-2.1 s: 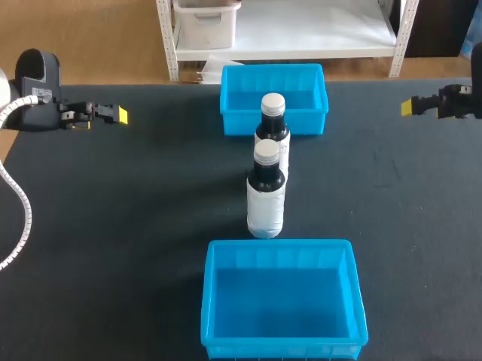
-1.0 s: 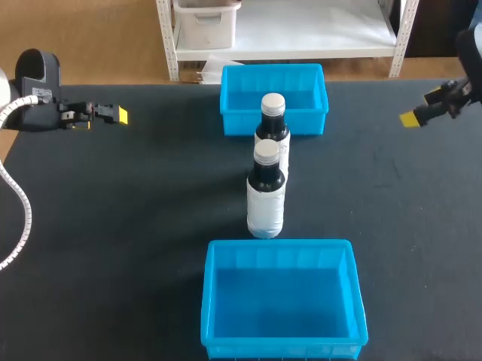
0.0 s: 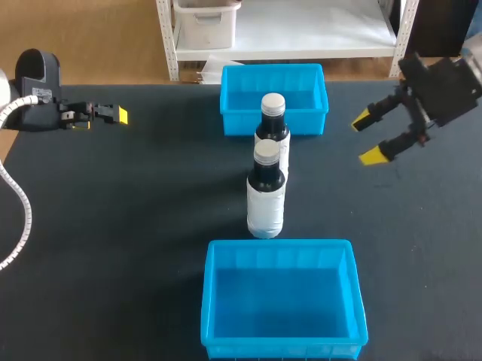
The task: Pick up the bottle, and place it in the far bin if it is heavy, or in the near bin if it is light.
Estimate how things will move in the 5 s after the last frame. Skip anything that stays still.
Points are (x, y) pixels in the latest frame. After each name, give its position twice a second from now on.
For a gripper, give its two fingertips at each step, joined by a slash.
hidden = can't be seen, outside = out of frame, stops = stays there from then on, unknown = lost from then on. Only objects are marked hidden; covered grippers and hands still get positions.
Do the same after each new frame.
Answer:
dark bottle with white label and cap: (266, 191) (266, 191) (266, 191) (266, 191) (266, 191) (266, 191) (266, 192) (268, 185) (267, 171) (262, 188) (255, 236)
robot's right gripper: (364, 159)/(356, 129) (328, 172)/(324, 138) (299, 177)/(292, 143) (282, 184)/(276, 149) (268, 193)/(264, 157) (260, 191)/(256, 156) (259, 184)/(257, 162) (259, 178)/(258, 161) (257, 151)/(254, 131) (258, 176)/(254, 153) (248, 230)/(243, 206)

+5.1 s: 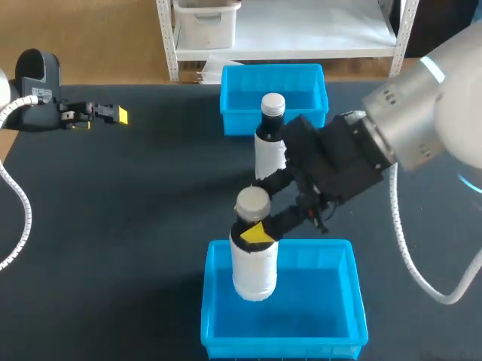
dark bottle with white label and cap: (254, 246) (252, 253) (251, 260) stops
robot's right gripper: (244, 235)/(239, 212) (241, 247)/(236, 224) (241, 252)/(236, 230) (244, 264)/(235, 222) (283, 233)/(279, 193) (333, 157)/(334, 122) (314, 134)/(314, 103) (288, 132)/(286, 103) (276, 134)/(273, 106) (268, 137)/(264, 109) (267, 132)/(264, 114)

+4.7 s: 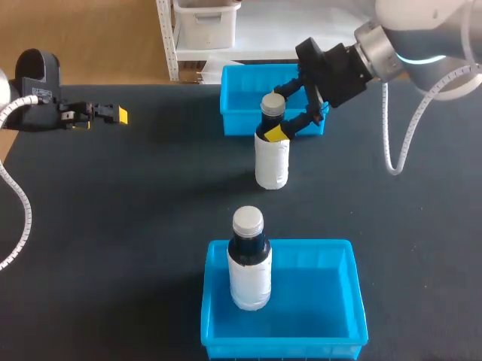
dark bottle with white label and cap: (272, 144) (272, 144) (276, 138) (293, 132) (308, 156) (313, 211) (317, 240) (315, 252) (313, 260) stops
robot's right gripper: (267, 137)/(263, 109) (267, 130)/(265, 116) (268, 124)/(265, 110) (286, 106)/(283, 92) (303, 136)/(298, 120) (307, 193)/(303, 172) (310, 226)/(311, 203) (310, 240)/(310, 218) (308, 248)/(308, 225) (308, 248)/(307, 226) (309, 259)/(309, 212)

